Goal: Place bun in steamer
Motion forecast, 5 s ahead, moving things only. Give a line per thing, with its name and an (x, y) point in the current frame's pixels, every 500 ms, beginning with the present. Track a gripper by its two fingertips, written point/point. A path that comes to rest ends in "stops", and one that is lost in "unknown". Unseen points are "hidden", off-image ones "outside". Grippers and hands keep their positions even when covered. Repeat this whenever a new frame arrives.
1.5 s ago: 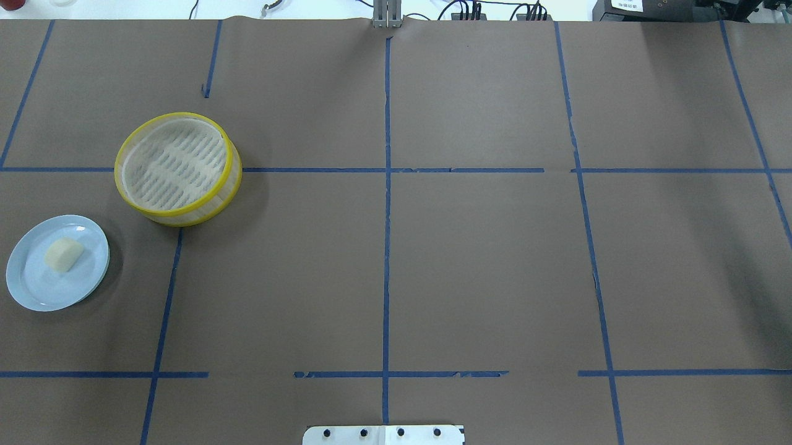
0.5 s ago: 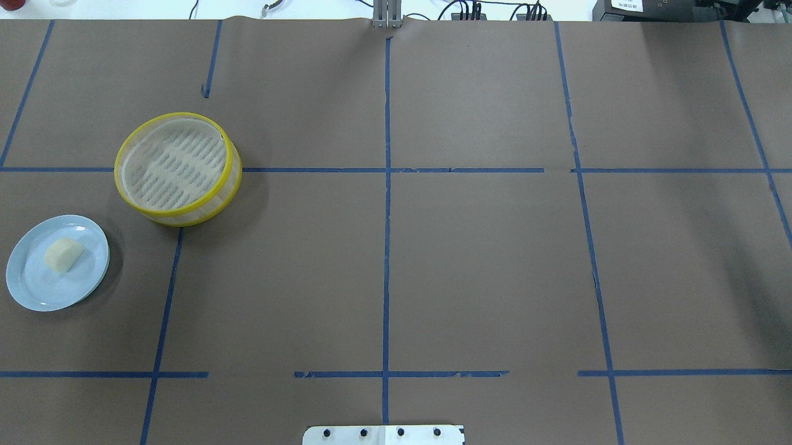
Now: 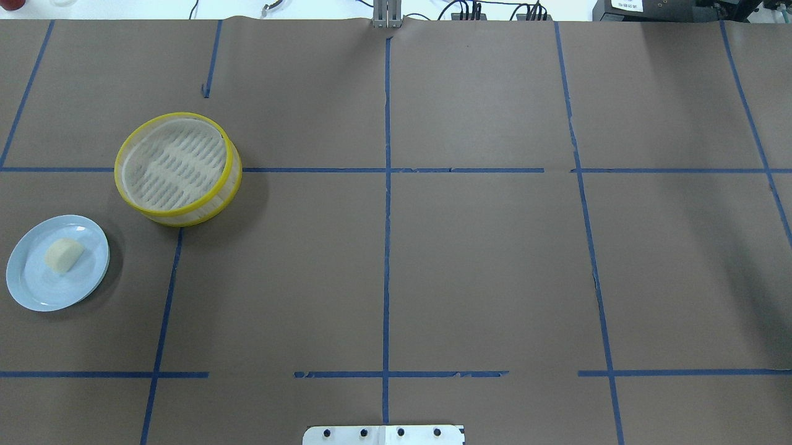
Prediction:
white bun: (63, 255) (63, 255) (63, 255) (63, 255) (63, 255) (63, 255) (63, 255) (64, 253) (63, 247) (55, 212) (76, 158)
robot's left gripper: outside outside (4, 233)/(54, 229) (27, 248)/(74, 246) (38, 256)/(84, 255) (44, 257)/(85, 257) (61, 257)/(79, 257) (66, 257)/(72, 257) (66, 252)/(73, 252) (52, 230)/(60, 229) (75, 157)/(84, 157)

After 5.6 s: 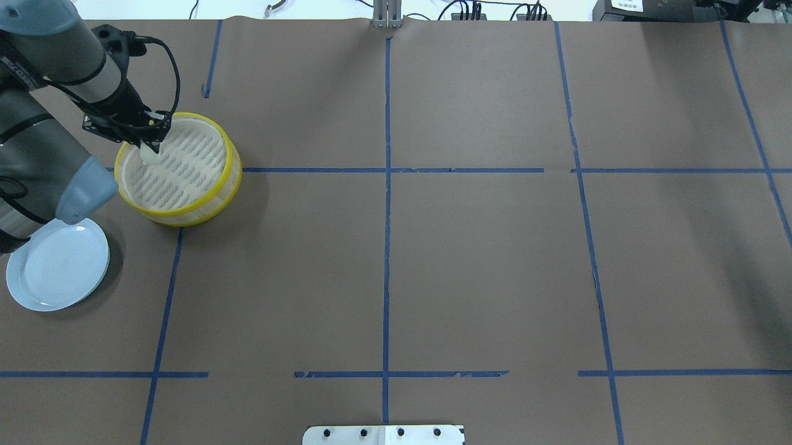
white bun: (150, 150) (163, 160) (173, 171) stops
robot's left gripper: (142, 146)/(150, 146) (163, 164)/(175, 164) (164, 169)/(183, 169) (152, 161)/(192, 161) (95, 113)/(148, 115) outside outside outside outside outside outside

